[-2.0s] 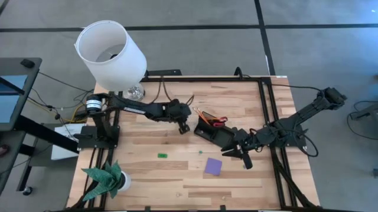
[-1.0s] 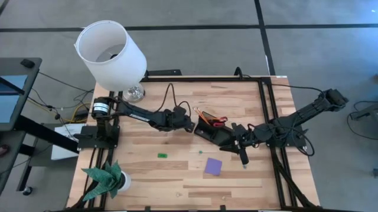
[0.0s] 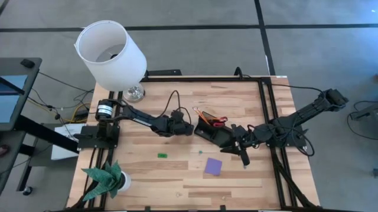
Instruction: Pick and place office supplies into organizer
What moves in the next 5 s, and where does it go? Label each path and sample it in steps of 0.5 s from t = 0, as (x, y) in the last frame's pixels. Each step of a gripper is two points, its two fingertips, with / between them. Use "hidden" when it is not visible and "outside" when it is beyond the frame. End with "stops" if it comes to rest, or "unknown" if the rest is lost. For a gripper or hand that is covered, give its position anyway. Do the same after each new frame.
robot's left gripper: (181, 120)/(186, 122) (180, 120)/(185, 122) (179, 117)/(184, 119) (180, 118)/(184, 119) (184, 122)/(185, 123) (195, 126)/(196, 127) (204, 129)/(204, 130) (205, 130)/(207, 132) (206, 128)/(209, 132) (188, 116)/(191, 120) (152, 107)/(156, 110)
robot's right gripper: (220, 151)/(219, 147) (221, 152)/(220, 149) (221, 152)/(220, 149) (221, 152)/(220, 149) (221, 152)/(220, 149) (221, 153)/(220, 149) (221, 153)/(220, 149) (221, 153)/(220, 149) (221, 153)/(220, 149) (229, 165)/(228, 161) (234, 159)/(234, 156)

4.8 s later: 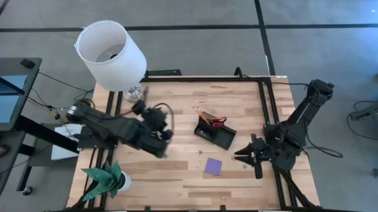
robot's left gripper: (163, 108)/(168, 112) (149, 112)/(154, 115) (147, 113)/(151, 116) stops
robot's right gripper: (234, 158)/(234, 154) (232, 170)/(233, 168) (243, 174)/(244, 173) (242, 166)/(244, 166) (243, 180)/(242, 178) (243, 177)/(241, 176) (242, 172)/(241, 169) (246, 172)/(241, 164) (246, 170)/(242, 163) (244, 169)/(242, 166) (241, 169)/(240, 167)

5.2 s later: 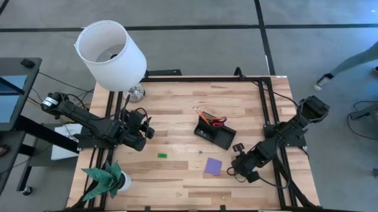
black desk organizer: (214, 130) (214, 130) (212, 126) (209, 123) (207, 119) stops
robot's left gripper: (147, 114)/(151, 117) (147, 114)/(151, 117) (147, 115)/(151, 118) (147, 116)/(151, 119) (147, 117)/(151, 120) (147, 117)/(151, 120) (151, 124)/(154, 127) (158, 136)/(161, 139) stops
robot's right gripper: (238, 167)/(237, 165) (220, 155)/(219, 153) (203, 129)/(203, 127) (200, 125)/(201, 123) (197, 123)/(198, 119) (197, 126)/(198, 120) (199, 150)/(199, 144) (209, 173)/(209, 167) (219, 198)/(220, 190) (221, 202)/(227, 197) (221, 201)/(225, 197)

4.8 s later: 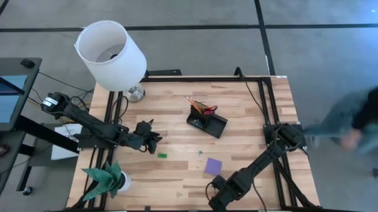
robot's right gripper: (221, 204)/(225, 199) (218, 203)/(223, 198) (217, 202)/(222, 196) (218, 203)/(223, 198) (222, 201)/(225, 198) (220, 197)/(223, 194) (223, 194)/(226, 191) (221, 188)/(222, 183) (229, 191)/(230, 187) (231, 195)/(229, 186) (231, 194)/(229, 186)

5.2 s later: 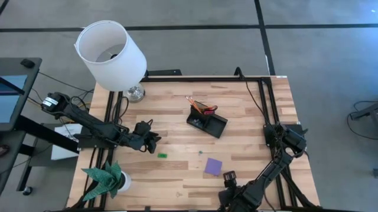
robot's right gripper: (228, 194)/(226, 186) (231, 193)/(228, 186) (227, 193)/(223, 186) (228, 193)/(225, 187) (227, 190)/(226, 188) (220, 171)/(220, 170) (204, 127)/(204, 125) (196, 121)/(196, 119) (199, 121)/(199, 119) (200, 124)/(198, 118) (202, 128)/(200, 121)

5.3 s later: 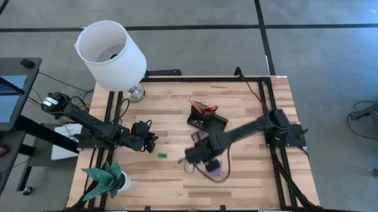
robot's left gripper: (156, 135)/(158, 137) (156, 135)/(158, 137) (156, 135)/(158, 137) (156, 135)/(158, 137) (156, 135)/(158, 137) (156, 135)/(158, 137) (156, 135)/(158, 137) (156, 135)/(158, 137) (156, 135)/(158, 138) (156, 135)/(158, 138) (164, 149)/(164, 153)
robot's right gripper: (202, 154)/(199, 148) (205, 156)/(200, 152) (204, 152)/(200, 149) (203, 153)/(197, 150) (203, 154)/(199, 151) (202, 154)/(200, 153) (202, 141)/(200, 141) (197, 123)/(196, 122) (194, 123)/(191, 120) (198, 121)/(196, 116) (204, 139)/(203, 134)

